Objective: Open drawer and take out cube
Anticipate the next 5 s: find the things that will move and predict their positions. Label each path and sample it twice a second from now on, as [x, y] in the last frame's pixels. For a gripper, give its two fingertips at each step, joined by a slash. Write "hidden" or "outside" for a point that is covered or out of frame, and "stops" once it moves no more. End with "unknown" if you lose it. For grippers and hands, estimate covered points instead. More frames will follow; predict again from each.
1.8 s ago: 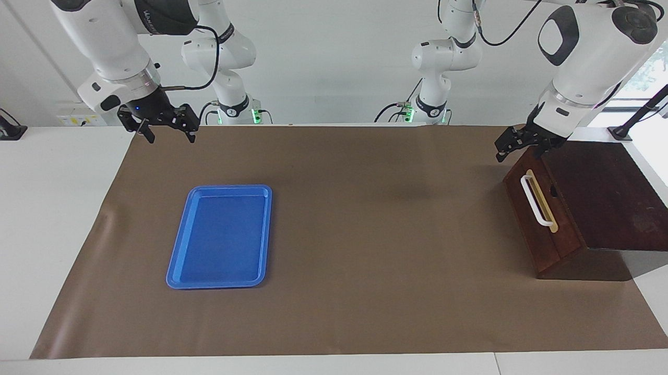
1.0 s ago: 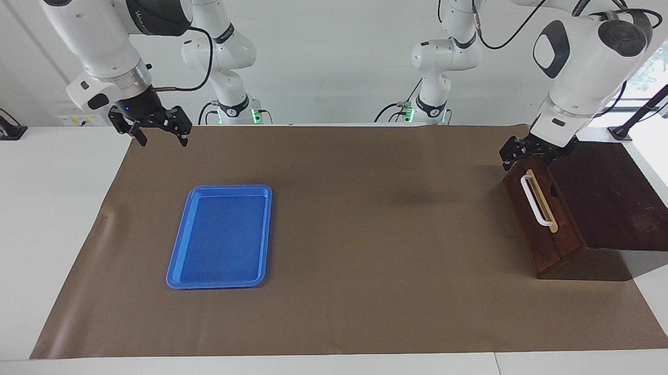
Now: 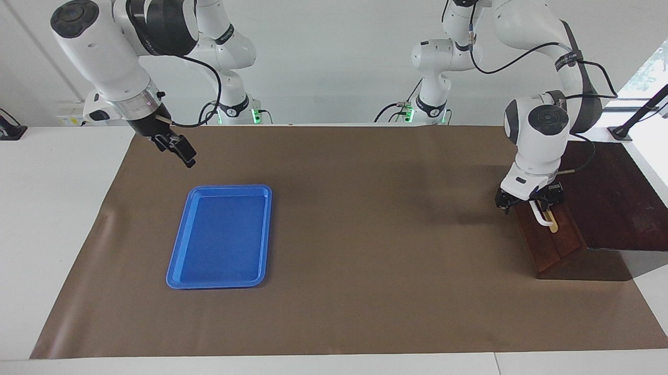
yellow cube: hidden hidden [550, 205] [533, 205] [522, 204] stops
wooden drawer with white handle: [584, 205] [582, 205] [563, 205] [544, 204] [533, 204] stops
robot's left gripper: [509, 212]/[543, 209] [503, 216]/[536, 211] [470, 220]/[502, 212] [460, 219]/[491, 212] [451, 218]/[482, 211] [446, 210]/[477, 201] [491, 199]/[514, 182] [564, 206]/[557, 178] [548, 218]/[532, 190] [539, 217]/[524, 190] [533, 213]/[523, 195]
robot's right gripper: [165, 150]/[191, 165] [183, 148]/[197, 170] [211, 157]/[216, 183] [227, 160]/[232, 187] [223, 159]/[228, 186] [232, 169]/[237, 197] [256, 181]/[262, 211] [258, 186]/[261, 216] [255, 186]/[258, 216] [255, 186]/[258, 216] [264, 184]/[268, 214]

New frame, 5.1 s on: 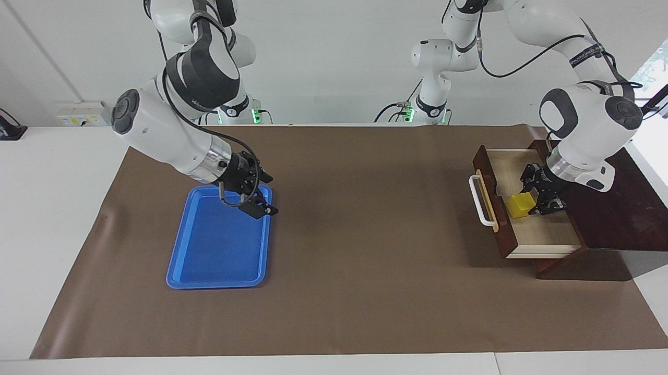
yellow cube: [521, 204] [506, 198] [466, 193] [409, 187] [382, 182] [378, 189] stops
robot's left gripper: [533, 212]/[524, 197] [548, 206]/[537, 189] [482, 204]/[474, 187] [414, 192]/[405, 176] [388, 190]/[382, 174] [390, 197]/[383, 181] stops
robot's right gripper: [272, 183]/[276, 212] [297, 183]/[303, 211] [289, 186]/[293, 216] [305, 183]/[311, 212] [315, 181]/[323, 208] [319, 179]/[328, 205] [330, 177]/[340, 201] [342, 183]/[354, 208] [357, 176]/[371, 199] [358, 175]/[371, 200] [360, 181]/[372, 206]

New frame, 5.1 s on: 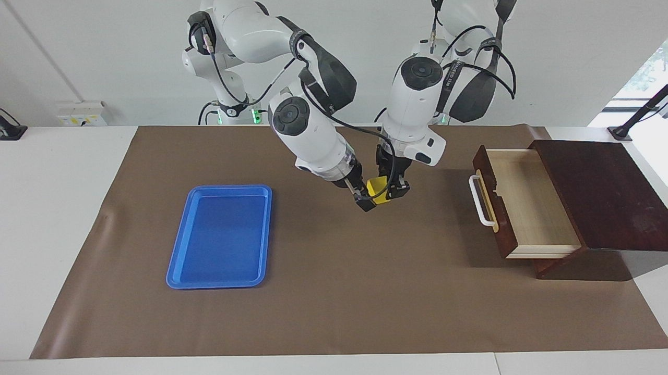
yellow cube: [379, 190] [379, 190] [379, 190] [379, 190] [379, 191] [363, 200] [265, 242] [211, 246] [191, 247] [205, 236] [214, 220]
wooden drawer with white handle: [532, 204] [532, 204] [532, 204] [532, 204] [532, 204] [532, 204] [532, 204] [539, 204] [555, 205] [584, 205] [584, 205]
robot's left gripper: [390, 198]/[383, 182] [390, 198]/[383, 182] [391, 198]/[383, 182] [390, 197]/[383, 182] [397, 202]/[385, 178] [451, 215]/[435, 187] [480, 215]/[468, 187] [495, 219]/[484, 192] [522, 219]/[512, 193] [550, 215]/[542, 189] [554, 214]/[544, 188]
robot's right gripper: [360, 182]/[373, 206] [362, 181]/[374, 206] [369, 178]/[381, 202] [372, 185]/[380, 200] [371, 187]/[378, 203] [360, 195]/[366, 212] [255, 239]/[253, 258] [205, 236]/[201, 254] [190, 239]/[186, 256] [204, 231]/[202, 247] [212, 214]/[211, 229]

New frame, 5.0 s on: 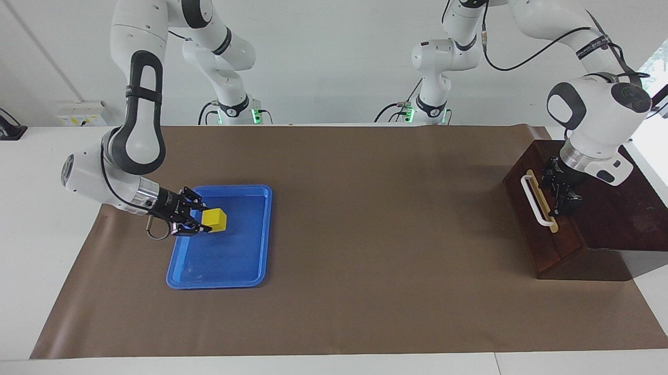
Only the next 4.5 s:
robot's left gripper: [554, 214]/[544, 188] [524, 188]/[528, 164] [497, 162]/[522, 150] [486, 153]/[518, 148] [493, 152]/[525, 147] stops
robot's right gripper: [212, 214]/[211, 230] [206, 214]/[205, 229] [206, 209]/[204, 223] [208, 205]/[206, 218] [209, 204]/[207, 218] [208, 200]/[204, 221] [191, 180]/[193, 202] [156, 162]/[180, 175] [144, 152]/[178, 154] [141, 155]/[178, 154]

